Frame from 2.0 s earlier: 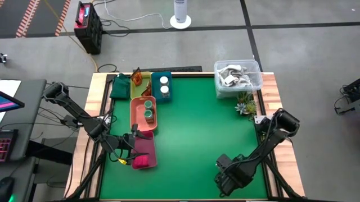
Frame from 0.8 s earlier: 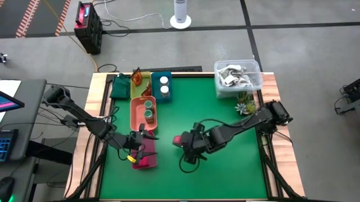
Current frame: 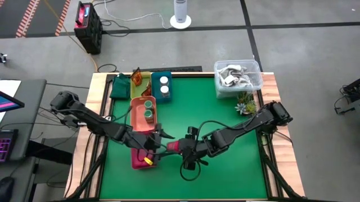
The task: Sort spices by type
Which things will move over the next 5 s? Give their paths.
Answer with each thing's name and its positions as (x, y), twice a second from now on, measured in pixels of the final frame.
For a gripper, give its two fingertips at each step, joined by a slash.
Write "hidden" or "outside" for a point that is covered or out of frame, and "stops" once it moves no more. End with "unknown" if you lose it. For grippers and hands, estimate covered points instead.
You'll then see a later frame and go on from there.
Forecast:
pink spice box: (174, 147) (173, 147) (174, 148) (174, 150) (169, 154) (155, 147) (146, 140) (146, 138) (147, 138) (147, 139) (147, 141)
robot's left gripper: (175, 139)/(173, 153) (179, 140)/(177, 154) (179, 144)/(177, 153) (177, 146)/(175, 155) (171, 150)/(169, 159) (153, 143)/(153, 152) (145, 136)/(146, 144) (145, 135)/(146, 143) (146, 135)/(147, 142) (146, 136)/(148, 144) (147, 138)/(148, 147)
robot's right gripper: (178, 153)/(180, 143) (178, 154)/(179, 144) (178, 155)/(179, 145) (177, 158)/(179, 144) (186, 159)/(189, 144) (191, 156)/(195, 142) (188, 155)/(193, 141) (186, 154)/(191, 140) stops

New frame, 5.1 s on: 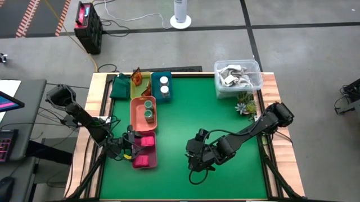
robot's left gripper: (147, 138)/(148, 147) (147, 138)/(148, 149) (146, 135)/(146, 147) (148, 125)/(148, 136) (143, 124)/(143, 135) (140, 126)/(138, 137) (141, 135)/(137, 146) (139, 140)/(134, 151) (139, 141)/(133, 152) (139, 144)/(133, 156) (138, 144)/(133, 154)
robot's right gripper: (185, 154)/(190, 141) (185, 152)/(190, 139) (189, 147)/(194, 134) (198, 135)/(202, 124) (210, 123)/(214, 112) (222, 117)/(225, 105) (227, 116)/(230, 106) (227, 118)/(230, 109) (227, 117)/(230, 109) (227, 117)/(230, 108) (227, 120)/(229, 111)

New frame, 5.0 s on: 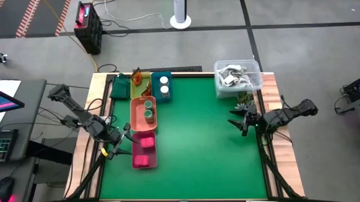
robot's left gripper: (138, 144)/(133, 154) (136, 145)/(132, 152) (137, 145)/(132, 153) (139, 139)/(136, 146) stops

